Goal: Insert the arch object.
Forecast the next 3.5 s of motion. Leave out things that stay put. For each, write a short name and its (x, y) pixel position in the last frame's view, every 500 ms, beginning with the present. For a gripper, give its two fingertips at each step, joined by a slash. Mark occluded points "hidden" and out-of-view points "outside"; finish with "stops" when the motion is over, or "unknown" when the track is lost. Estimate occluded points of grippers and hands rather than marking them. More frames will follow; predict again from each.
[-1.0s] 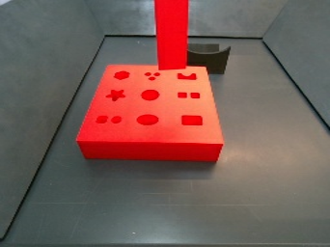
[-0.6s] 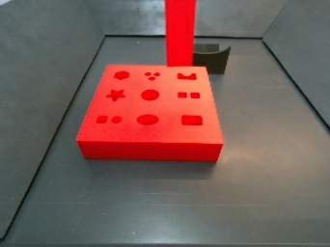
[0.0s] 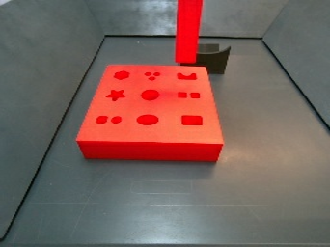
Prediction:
long red arch peg: (188, 25) (190, 27) (190, 31) (191, 35) (191, 38) (191, 40) (192, 41) (192, 45)
gripper: outside outside (203, 4)/(182, 4) (205, 14)/(184, 14) (203, 19)/(182, 19) (203, 20)/(182, 20) (204, 22)/(184, 21) (203, 29)/(183, 27)

